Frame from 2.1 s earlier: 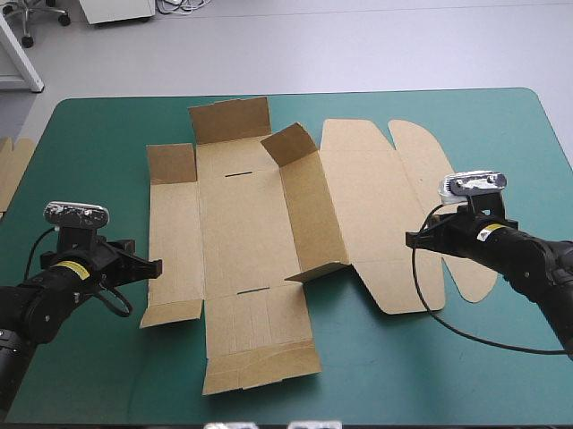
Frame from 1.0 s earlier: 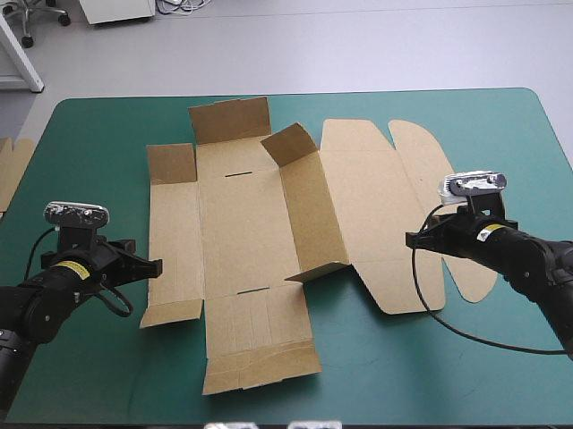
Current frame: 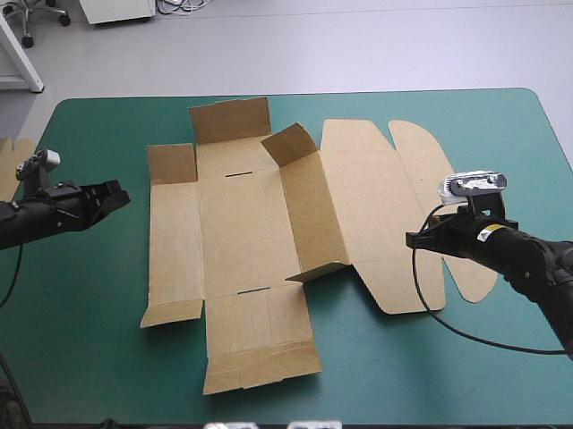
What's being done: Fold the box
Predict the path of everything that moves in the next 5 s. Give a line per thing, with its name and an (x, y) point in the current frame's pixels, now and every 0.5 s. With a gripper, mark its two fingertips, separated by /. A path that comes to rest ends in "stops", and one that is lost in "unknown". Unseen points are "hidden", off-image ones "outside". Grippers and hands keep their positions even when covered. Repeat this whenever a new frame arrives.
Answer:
brown cardboard box: (303, 232) (303, 232) (303, 232) (303, 232) (304, 232) (305, 232) (306, 232) (306, 231) (307, 231) (309, 230) (286, 199)
left gripper: (127, 195)/(130, 200) (131, 235)/(132, 240) (138, 247)/(138, 252) (141, 249)/(140, 257) (167, 257)/(163, 272) (167, 261)/(163, 274) (177, 258)/(172, 272) (194, 262)/(186, 274) (194, 264)/(191, 270) (190, 256)/(188, 260) (161, 198)/(159, 202)

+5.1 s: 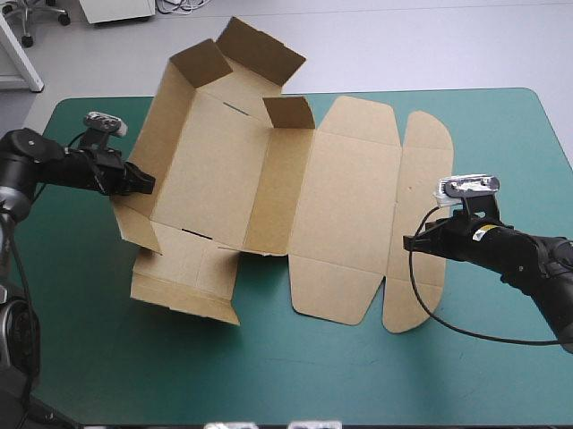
brown cardboard box: (279, 190) (288, 244) (300, 258) (301, 266) (290, 270) (286, 274) (282, 281) (279, 289) (276, 295) stops
left gripper: (154, 183)/(151, 187) (187, 197)/(183, 201) (212, 194)/(208, 194) (226, 189)/(223, 186) (226, 185)/(224, 181) (227, 183)/(225, 179) (223, 194)/(221, 189) (219, 205)/(218, 200) (216, 214)/(215, 208) stops
right gripper: (429, 223)/(434, 223) (428, 225)/(434, 225) (429, 225)/(434, 225) (428, 225)/(433, 225) (427, 225)/(432, 225) (426, 220)/(432, 220) (422, 194)/(428, 194) (419, 167)/(424, 167) (412, 145)/(417, 145) (394, 139)/(399, 139) (393, 162)/(399, 162)

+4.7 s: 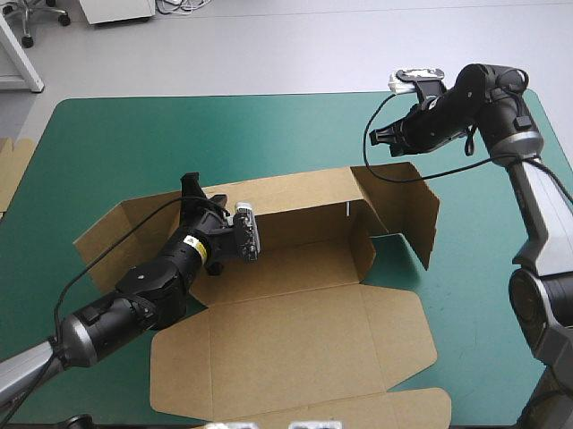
right gripper: (397, 145)/(402, 145) (391, 175)/(396, 175) (383, 201)/(387, 202) (371, 212)/(374, 216) (363, 229)/(366, 233) (358, 240)/(360, 244) (346, 240)/(348, 244) (341, 243)/(345, 247) (341, 242)/(348, 244) (342, 235)/(357, 233) (337, 230)/(360, 224)

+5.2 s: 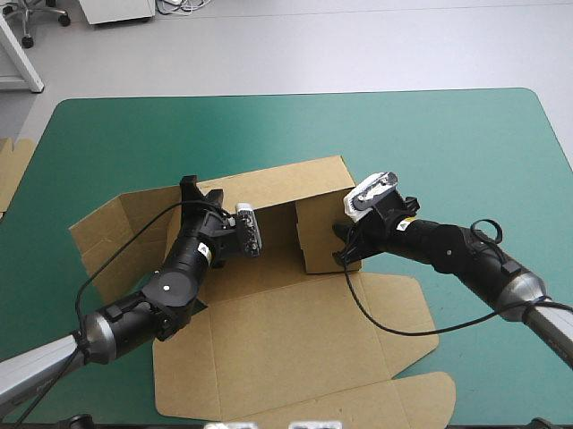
brown cardboard box: (269, 291) (266, 291) (266, 291) (267, 291) (271, 296) (273, 297) (273, 297) (273, 297) (293, 283) (301, 267) (301, 275)
left gripper: (216, 207)/(215, 202) (214, 206)/(213, 200) (214, 206)/(213, 200) (214, 206)/(213, 200) (218, 234)/(205, 195) (230, 245)/(219, 204) (220, 218)/(212, 185) (92, 154)/(125, 155) (49, 143)/(91, 149) (50, 147)/(91, 151) (29, 147)/(68, 147)
right gripper: (333, 228)/(359, 222) (334, 224)/(363, 220) (335, 217)/(362, 213) (342, 219)/(349, 217) (342, 219)/(347, 217) (342, 219)/(347, 217) (342, 219)/(347, 217) (342, 219)/(347, 217) (361, 204)/(366, 203) (379, 172)/(385, 171) (361, 179)/(366, 177)

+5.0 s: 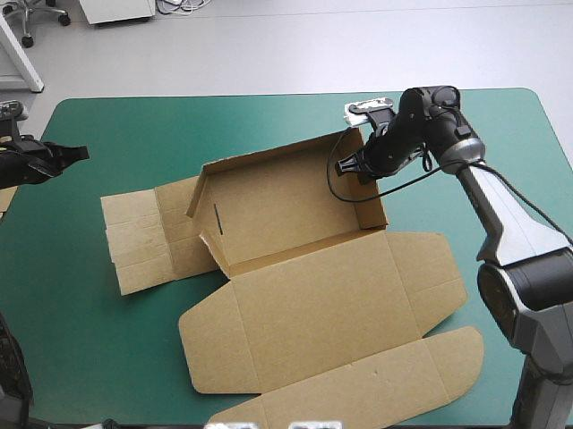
brown cardboard box: (301, 275) (307, 279) (314, 282) (315, 281) (315, 281) (313, 283) (312, 283) (312, 285) (310, 254) (314, 183) (315, 148)
left gripper: (29, 147)/(68, 147) (33, 148)/(72, 148) (37, 148)/(76, 149) (38, 147)/(77, 148) (38, 147)/(77, 148) (38, 147)/(77, 148) (38, 148)/(77, 149) stops
right gripper: (361, 179)/(366, 177) (354, 178)/(359, 176) (347, 177)/(352, 174) (344, 171)/(360, 163) (342, 174)/(367, 161) (339, 191)/(366, 177) (339, 205)/(367, 189) (345, 207)/(363, 196) (359, 177)/(364, 174) (391, 122)/(396, 121) (418, 94)/(424, 93)

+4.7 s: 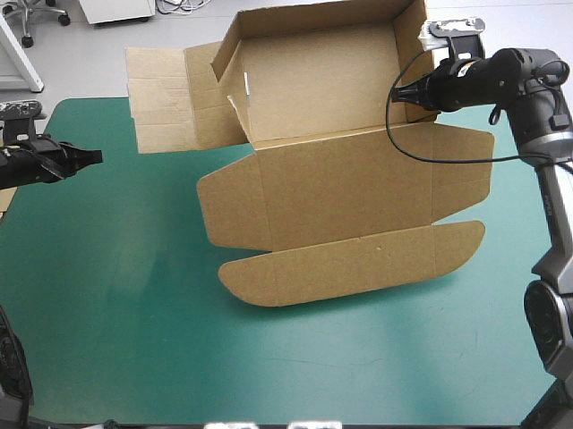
brown cardboard box: (322, 147) (309, 149) (286, 161) (268, 177) (270, 184) (281, 190) (292, 195) (298, 195) (296, 207) (292, 218) (291, 222)
left gripper: (39, 148)/(78, 149) (46, 146)/(82, 147) (72, 145)/(95, 148) (101, 142)/(109, 147) (127, 139)/(130, 145) (157, 138)/(159, 144) (187, 138)/(188, 144) (195, 134)/(196, 140) (197, 128)/(198, 134) (201, 128)/(201, 135) (206, 136)/(206, 142)
right gripper: (415, 96)/(421, 95) (420, 93)/(426, 92) (412, 92)/(419, 91) (394, 99)/(401, 98) (383, 108)/(390, 107) (379, 114)/(385, 113) (374, 119)/(381, 119) (376, 121)/(382, 120) (365, 133)/(372, 131) (354, 144)/(360, 142) (350, 148)/(356, 146)

